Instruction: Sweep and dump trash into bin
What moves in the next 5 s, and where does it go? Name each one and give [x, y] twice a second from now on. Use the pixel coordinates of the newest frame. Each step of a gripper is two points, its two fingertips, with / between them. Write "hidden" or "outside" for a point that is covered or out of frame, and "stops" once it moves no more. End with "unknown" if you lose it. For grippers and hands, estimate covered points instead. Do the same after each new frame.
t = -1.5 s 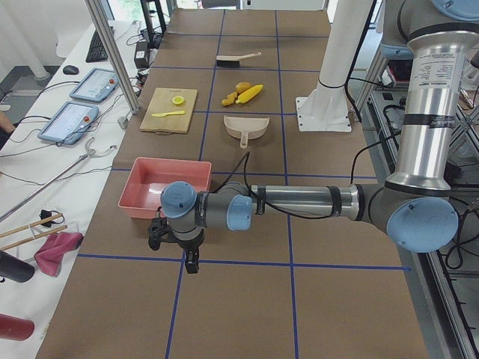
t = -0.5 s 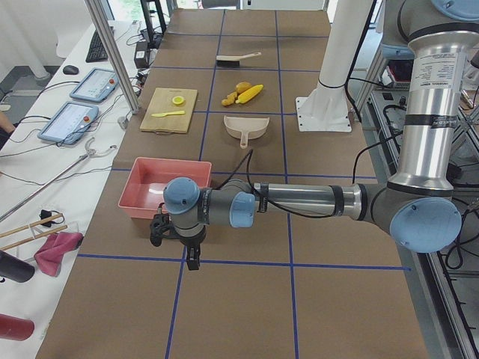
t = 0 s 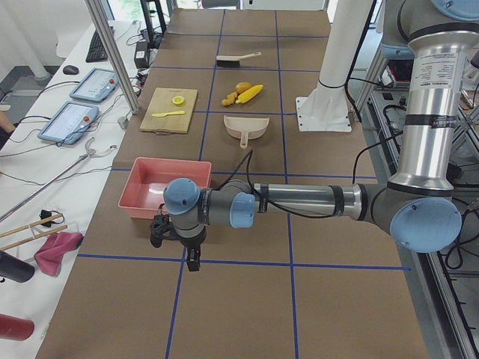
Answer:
robot's left gripper: [197, 266]/[199, 239] [197, 266]/[199, 239] [198, 268]/[199, 241] [198, 267]/[199, 240] [199, 244]/[200, 218] [205, 218]/[207, 193] [188, 185]/[197, 163] [191, 154]/[204, 137] [204, 132]/[219, 118] [223, 122]/[242, 115] [234, 123]/[253, 118]
robot's right gripper: [250, 5]/outside [249, 4]/outside [249, 9]/[249, 3] [250, 23]/[251, 17] [250, 39]/[252, 34] [250, 54]/[251, 47] [249, 61]/[250, 54] [251, 61]/[252, 55] [252, 59]/[252, 57] [251, 53]/[252, 51] [256, 49]/[256, 47]

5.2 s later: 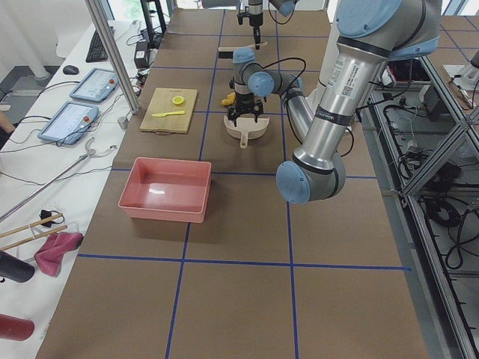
beige dustpan: [246, 128] [246, 128] [246, 128] [246, 128] [246, 128] [245, 128] [242, 127] [240, 124] [239, 121] stops
beige hand brush with black bristles: [237, 51] [237, 58] [238, 63] [244, 67] [249, 70] [253, 74] [256, 78] [257, 85] [257, 92] [258, 94] [259, 96]
yellow corn cob: hidden hidden [250, 93] [250, 93] [250, 93] [250, 93] [251, 93] [254, 98] [257, 103] [259, 105] [262, 106]
robot's left gripper: [236, 126]/[255, 122] [241, 131]/[260, 129] [241, 136]/[259, 134] [237, 139]/[255, 138] [235, 143]/[254, 142] [237, 144]/[251, 143] [241, 144]/[248, 143] [241, 138]/[248, 137] [239, 135]/[245, 135] stops
robot's right gripper: [257, 50]/[257, 49] [258, 57]/[256, 55] [258, 59]/[257, 57] [263, 64]/[263, 62] [270, 67]/[270, 66] [273, 72]/[273, 71] [275, 76]/[274, 75] [273, 84]/[273, 83] [276, 90]/[276, 89] [278, 95]/[278, 94] [278, 96]/[278, 95]

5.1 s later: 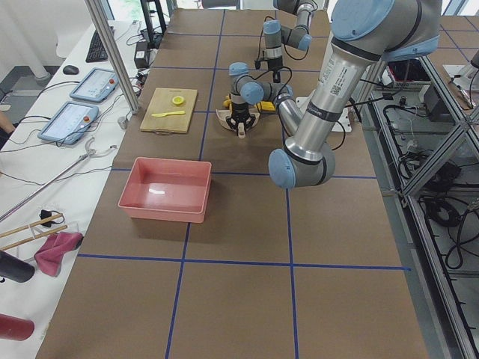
beige hand brush with black bristles: [259, 96] [256, 84] [253, 74] [247, 73] [240, 72] [236, 73] [236, 76] [236, 80] [239, 86] [242, 94] [244, 98]
robot's left gripper: [238, 135]/[245, 135] [238, 136]/[245, 136] [239, 138]/[246, 138] [240, 140]/[246, 140] [239, 142]/[246, 141] [237, 143]/[243, 143] [236, 145]/[243, 145] [235, 146]/[242, 146] [234, 143]/[241, 143] [232, 140]/[239, 139] [231, 138]/[238, 137]
robot's right gripper: [278, 96]/[278, 94] [269, 86]/[269, 85] [273, 73]/[274, 72] [279, 72]/[280, 70] [265, 71]/[265, 69] [254, 70]/[253, 68] [249, 72]/[248, 71] [255, 77]/[254, 75] [263, 81]/[263, 79] [270, 90]/[269, 88] [269, 95]/[268, 92]

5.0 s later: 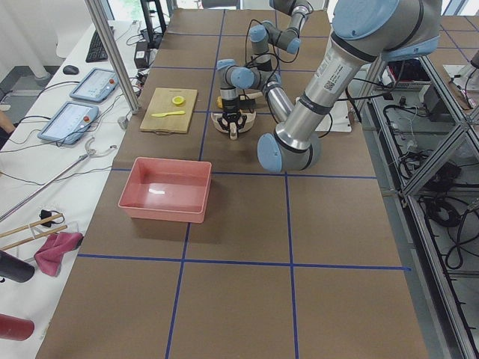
beige hand brush with black bristles: [245, 100] [230, 82] [228, 84] [228, 89] [229, 94] [232, 96] [236, 98] [236, 97] [227, 90] [218, 84] [225, 89]
robot's right gripper: [270, 95]/[269, 93] [253, 82]/[253, 80] [242, 79]/[241, 77] [245, 85]/[244, 82] [251, 90]/[250, 87] [253, 93]/[253, 90] [259, 97]/[258, 94] [260, 97]/[259, 95] [259, 91]/[258, 88] [240, 81]/[239, 79] [240, 82]/[240, 79]

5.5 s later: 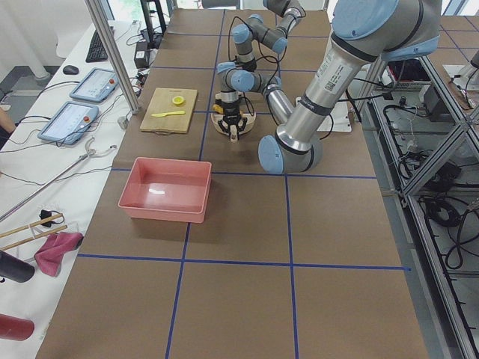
beige dustpan: [234, 123] [234, 123] [234, 123] [234, 123] [234, 123] [235, 121] [236, 119] [238, 118] [244, 122] [251, 126] [255, 130]
beige hand brush with black bristles: [233, 96] [238, 100] [243, 104] [247, 107] [245, 107] [243, 98] [242, 82] [241, 69] [249, 72] [256, 76] [257, 78]
tan ginger root: [219, 109] [221, 112] [222, 114] [223, 116] [222, 117] [222, 116] [223, 114] [224, 112] [230, 116] [235, 120] [240, 125]
robot's left gripper: [232, 140]/[238, 140] [232, 140]/[238, 140] [232, 140]/[238, 140] [232, 141]/[239, 140] [232, 140]/[239, 139] [232, 140]/[239, 139] [233, 140]/[240, 140] [235, 135]/[241, 135] [241, 137]/[248, 137] [251, 145]/[258, 145] [258, 150]/[265, 149]
robot's right gripper: [255, 90]/[254, 87] [262, 95]/[261, 93] [267, 98]/[266, 95] [272, 102]/[271, 98] [271, 106]/[270, 103] [261, 89]/[261, 86] [256, 70]/[256, 66] [264, 70]/[265, 68] [273, 73]/[274, 70] [283, 73]/[283, 71] [278, 72]/[275, 70]

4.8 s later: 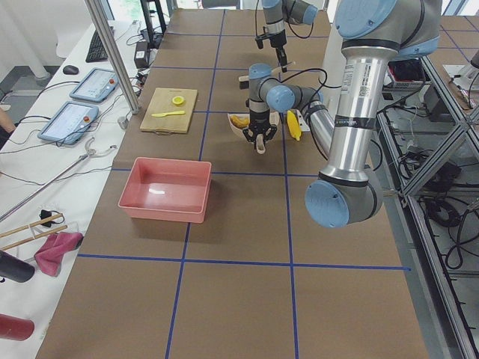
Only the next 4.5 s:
beige dustpan: [254, 128] [257, 134] [258, 138] [261, 140] [265, 142] [270, 144] [275, 146] [277, 148] [280, 150] [282, 153]
beige hand brush with black bristles: [260, 78] [250, 78] [249, 82] [258, 87] [271, 90] [289, 95] [301, 99] [302, 101] stops
brown potato: [249, 121] [251, 129] [253, 133] [256, 135] [261, 138] [266, 140] [269, 142] [272, 145] [275, 147] [277, 150]
tan ginger root: [239, 122] [241, 130] [242, 134] [245, 136] [250, 138] [255, 140] [259, 143] [262, 145] [264, 147] [266, 150]
robot's left gripper: [256, 149]/[263, 148] [262, 155]/[270, 154] [264, 159]/[272, 157] [266, 161]/[274, 160] [273, 163]/[280, 162] [280, 166]/[288, 164] [287, 169]/[294, 167] [288, 170]/[296, 169] [289, 172]/[296, 170] [289, 175]/[297, 174]
robot's right gripper: [284, 73]/[282, 71] [266, 69]/[263, 67] [260, 68]/[256, 68] [256, 73]/[251, 73] [258, 72]/[254, 73] [272, 79]/[268, 81] [281, 86]/[278, 89] [280, 88]/[277, 91] stops

